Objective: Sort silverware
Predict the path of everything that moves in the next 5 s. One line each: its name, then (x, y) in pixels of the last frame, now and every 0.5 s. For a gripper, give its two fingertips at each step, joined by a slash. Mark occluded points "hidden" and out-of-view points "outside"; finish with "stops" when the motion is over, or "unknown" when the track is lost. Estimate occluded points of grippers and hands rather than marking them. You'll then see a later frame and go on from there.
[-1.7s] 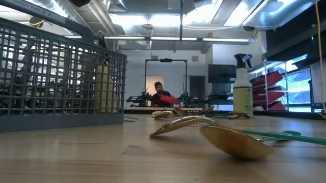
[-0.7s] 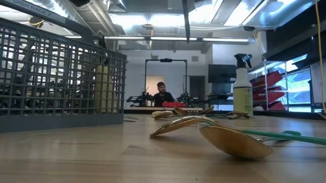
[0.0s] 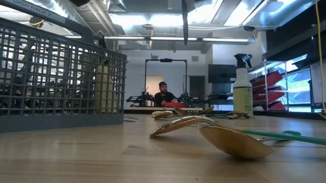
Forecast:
robot's right gripper: outside outside outside outside/(207, 1) (212, 15)/(214, 22) outside outside outside outside outside outside

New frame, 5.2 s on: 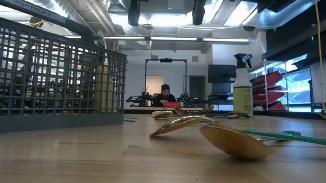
cream-handled knife: hidden hidden hidden hidden hidden (176, 4) (136, 10) (121, 21) (113, 27) (108, 36) (106, 52)
robot's left gripper: outside outside outside outside outside outside (86, 0)/outside (82, 15)/(79, 11) (80, 11)/(76, 7) (81, 14)/(77, 10) (81, 14)/(77, 10)
robot's right gripper: outside outside outside outside outside outside outside (107, 18)/(108, 19) (106, 3)/(107, 4) (100, 23)/(101, 24) (102, 30)/(104, 35)

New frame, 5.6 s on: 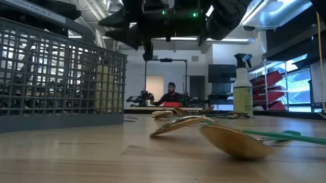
robot's left gripper: (81, 14)/(77, 10) (81, 16)/(77, 13) (81, 22)/(78, 18) (84, 24)/(81, 21) (85, 26)/(82, 23) (85, 30)/(82, 27) stops
robot's right gripper: (100, 23)/(105, 31) (112, 28)/(117, 35) (161, 25)/(164, 31) (172, 47)/(176, 50) (159, 81)/(163, 82) (158, 102)/(162, 103) (164, 106)/(167, 107) (163, 106)/(168, 107) (167, 110)/(173, 111) (173, 112)/(178, 113) (176, 112)/(177, 110)

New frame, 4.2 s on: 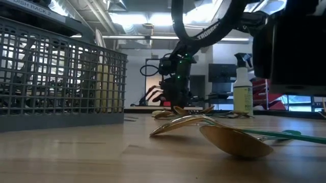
robot's left gripper: (85, 30)/(82, 27) (85, 30)/(83, 27) (85, 30)/(83, 27) (85, 30)/(83, 27) (85, 30)/(83, 27) (85, 33)/(82, 30) (84, 36)/(82, 33) (83, 43)/(81, 40) stops
robot's right gripper: (173, 112)/(178, 113) (175, 114)/(178, 113) (178, 112)/(179, 111) (183, 112)/(183, 112) (182, 112)/(182, 112) (184, 119)/(184, 119) (176, 109)/(176, 109) (171, 110)/(171, 110) (177, 108)/(177, 108) (185, 112)/(185, 112) (190, 116)/(190, 116)

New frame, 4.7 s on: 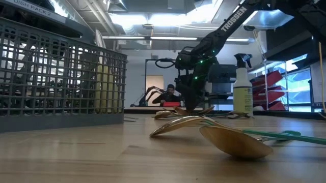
gold spoon with green handle: (172, 115) (172, 115) (172, 115) (171, 115) (167, 116) (164, 116) stops
gold spoon with green handle: (185, 113) (186, 113) (186, 113) (189, 113) (194, 112) (199, 113) stops
dark fork: (203, 115) (204, 115) (204, 115) (206, 116) (208, 118) (212, 119) (216, 120) stops
robot's left gripper: (83, 42)/(81, 39) (83, 42)/(81, 39) (83, 42)/(81, 39) (84, 40)/(82, 37) (84, 40)/(82, 37) (84, 40)/(82, 37) (84, 40)/(82, 37) (86, 27)/(85, 23) stops
robot's right gripper: (187, 113)/(187, 113) (192, 117)/(192, 117) (196, 120)/(196, 120) (198, 122)/(198, 122) (199, 126)/(199, 126) (202, 128)/(202, 128) (191, 107)/(191, 107) (178, 80)/(178, 80) (172, 65)/(172, 65) (167, 61)/(167, 61) (159, 58)/(163, 60)

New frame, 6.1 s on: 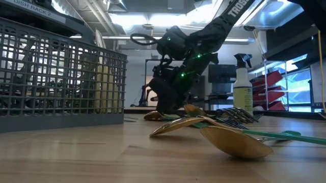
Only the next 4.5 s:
cream-handled knife: (177, 117) (177, 117) (177, 116) (171, 75) (170, 27) hidden hidden hidden hidden hidden
robot's left gripper: (87, 28)/(85, 25) (86, 32)/(85, 29) (86, 32)/(85, 29) (87, 23)/(85, 19) outside outside outside outside outside outside
robot's right gripper: (156, 119)/(162, 118) (158, 120)/(160, 120) (158, 118)/(160, 118) (157, 79)/(159, 80) (159, 23)/(160, 25) outside outside outside outside outside

